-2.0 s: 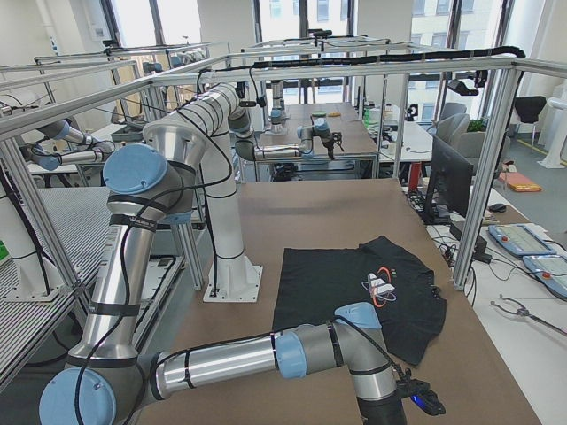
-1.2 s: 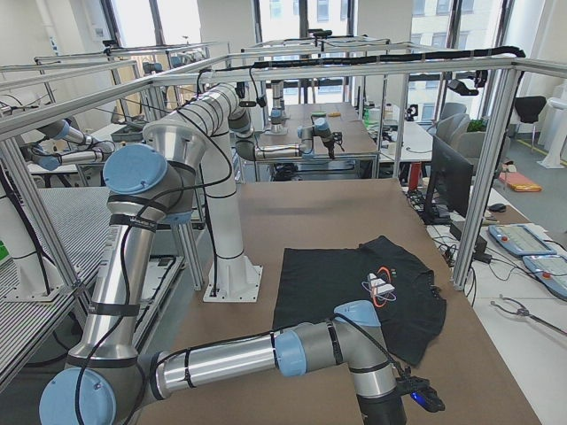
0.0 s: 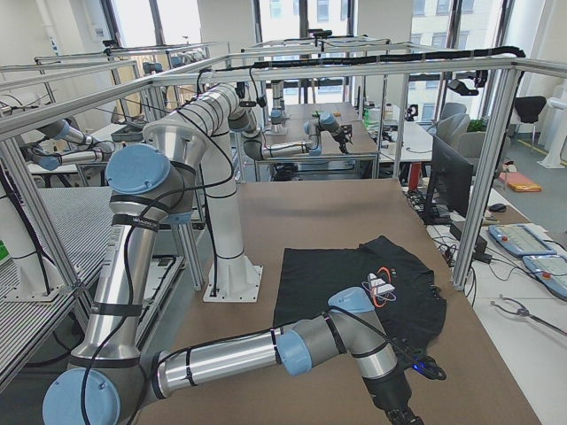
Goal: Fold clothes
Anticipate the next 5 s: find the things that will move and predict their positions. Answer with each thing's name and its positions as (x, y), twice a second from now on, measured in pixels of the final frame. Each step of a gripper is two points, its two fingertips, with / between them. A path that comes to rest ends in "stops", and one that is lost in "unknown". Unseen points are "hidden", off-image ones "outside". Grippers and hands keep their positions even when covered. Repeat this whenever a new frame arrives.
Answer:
left gripper: (344, 154)/(347, 153) (349, 164)/(353, 162) (359, 184)/(364, 184) (371, 207)/(376, 209) (376, 222)/(380, 225) (377, 233)/(381, 236) (379, 235)/(382, 236) (381, 235)/(383, 235) (384, 232)/(386, 232) (383, 242)/(386, 242) (381, 250)/(384, 250)

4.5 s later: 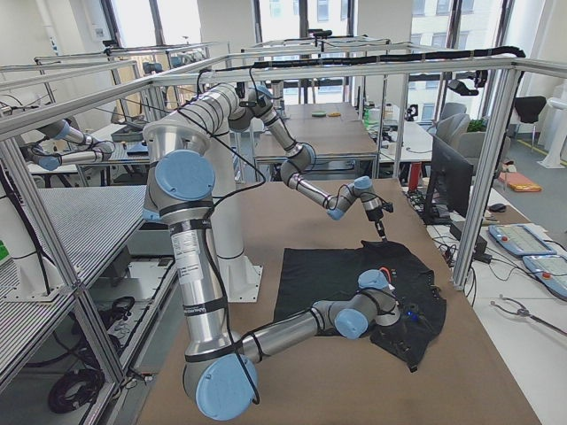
left gripper: (384, 242)/(386, 241) (381, 250)/(384, 249) (379, 258)/(382, 257) (376, 264)/(379, 263) (373, 269)/(377, 267) (372, 270)/(377, 268) (372, 270)/(377, 268) (372, 270)/(377, 268) (372, 270)/(377, 268) (373, 269)/(377, 267) (375, 264)/(380, 263)
right gripper: (412, 372)/(417, 368) (412, 372)/(417, 369) (412, 373)/(417, 369) (413, 375)/(419, 371) (417, 380)/(424, 376) (419, 378)/(426, 374) (419, 372)/(425, 370) (416, 369)/(422, 367) (414, 367)/(419, 365) (411, 356)/(414, 354) (404, 328)/(407, 326)

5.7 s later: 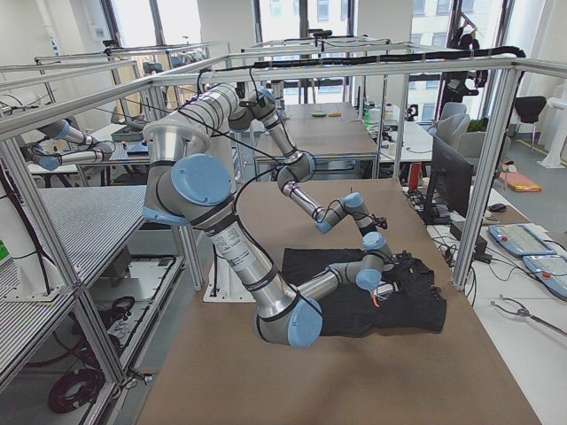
left gripper: (378, 259)/(383, 257) (378, 257)/(382, 256) (366, 251)/(370, 250) (355, 244)/(359, 244) (326, 242)/(329, 243) (301, 242)/(304, 244) (286, 244)/(289, 246) (286, 249)/(289, 251) stops
right gripper: (395, 291)/(399, 290) (386, 282)/(389, 281) (373, 284)/(378, 282) (360, 285)/(366, 284) (320, 299)/(327, 297) (288, 315)/(296, 312) (270, 330)/(280, 328) (268, 332)/(279, 329) stops

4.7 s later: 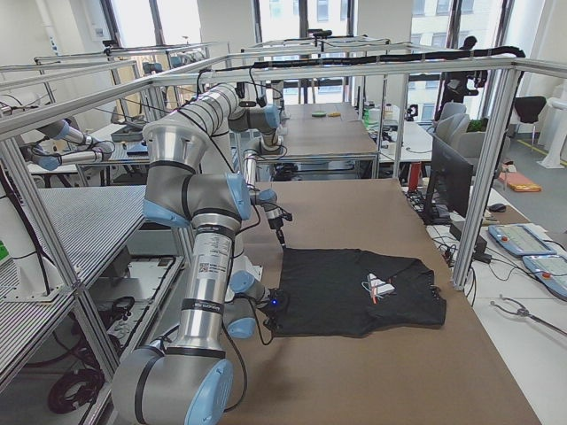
left gripper: (283, 250)/(286, 251) (283, 250)/(286, 251) (283, 250)/(286, 251) (283, 250)/(286, 251) (283, 250)/(286, 251) (283, 251)/(286, 251) (283, 251)/(286, 251) (286, 248)/(289, 248) (296, 236)/(299, 236) (310, 220)/(313, 220) (317, 209)/(320, 209)
right gripper: (268, 333)/(279, 330) (267, 336)/(278, 333) (266, 339)/(277, 336) (267, 339)/(275, 336) (268, 337)/(274, 333) (269, 335)/(273, 332) (270, 335)/(274, 333) (273, 330)/(277, 329) (285, 314)/(289, 312) (303, 302)/(306, 300) (311, 297)/(313, 295)

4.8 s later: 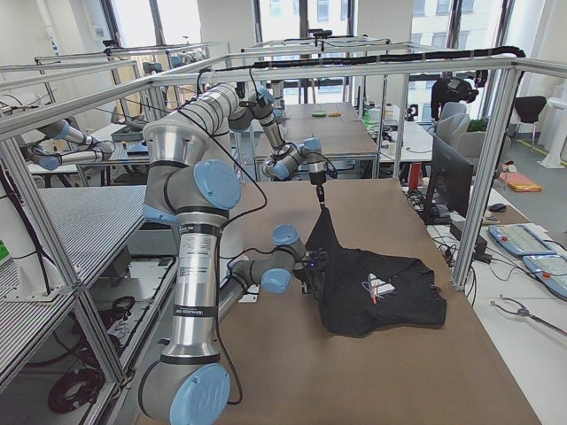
black t-shirt: (371, 285) (353, 285) (335, 284) (320, 284) (329, 285) (336, 285) (339, 284) (340, 286) stops
left gripper: (322, 209)/(324, 209) (309, 210)/(312, 210) (297, 211)/(300, 211) (289, 213)/(292, 213) (319, 214)/(322, 214) (344, 220)/(346, 220) (360, 233)/(363, 233) (362, 233)/(364, 234) (363, 233)/(366, 235) (362, 233)/(365, 235) (344, 231)/(347, 233)
right gripper: (316, 297)/(319, 296) (301, 296)/(303, 294) (285, 294)/(288, 293) (274, 293)/(277, 293) (300, 297)/(303, 296) (322, 300)/(326, 299) (339, 305)/(343, 304) (346, 311)/(350, 309) (353, 317)/(357, 315) (358, 322)/(363, 320) (355, 318)/(360, 316)

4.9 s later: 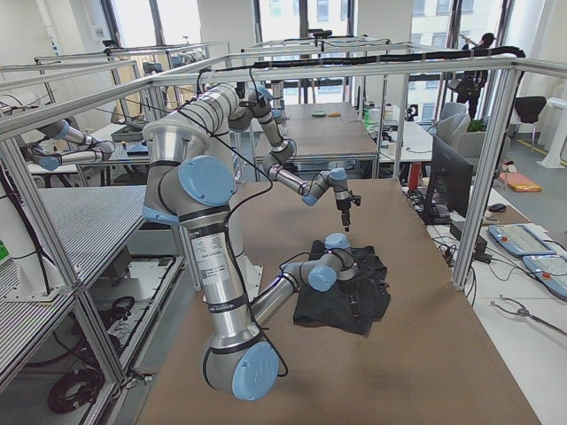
black t-shirt: (341, 289) (341, 289) (341, 289) (341, 289) (341, 289) (345, 285) (352, 280) (373, 282) (377, 283) stops
left gripper: (346, 230)/(348, 232) (334, 235)/(337, 237) (323, 240)/(326, 242) (316, 243)/(319, 245) (316, 243)/(319, 243) (332, 241)/(335, 241) (356, 238)/(358, 238) (392, 244)/(395, 243) (403, 240)/(406, 240) (409, 236)/(412, 237) (404, 235)/(407, 236)

